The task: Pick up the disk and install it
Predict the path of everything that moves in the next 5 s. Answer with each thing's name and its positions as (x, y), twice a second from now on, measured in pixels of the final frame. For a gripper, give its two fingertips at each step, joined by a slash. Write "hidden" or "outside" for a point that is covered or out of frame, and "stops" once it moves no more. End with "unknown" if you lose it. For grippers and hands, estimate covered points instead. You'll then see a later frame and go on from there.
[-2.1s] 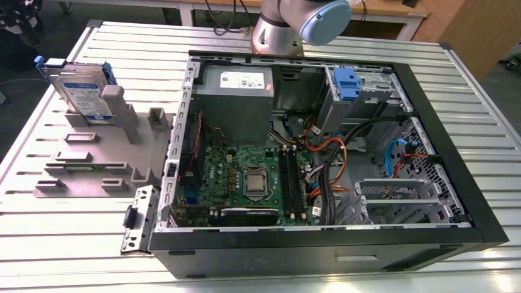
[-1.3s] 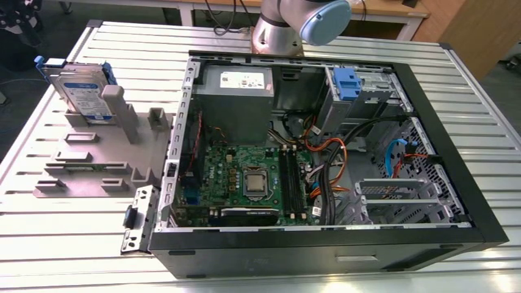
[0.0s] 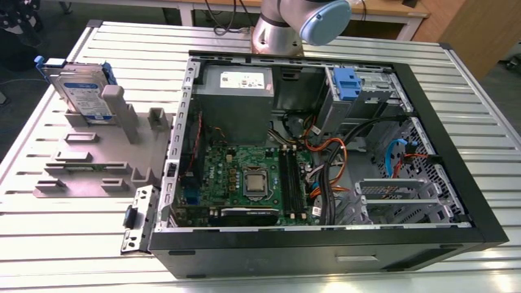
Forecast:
gripper: (35, 43)/(34, 43) (35, 43)/(34, 43) (35, 43)/(34, 43) (35, 44)/(35, 44) (40, 44)/(34, 48) (47, 43)/(34, 54) (51, 44)/(35, 60) (52, 47)/(38, 63) (55, 49)/(41, 65) (57, 53)/(44, 69) (59, 55)/(47, 71)

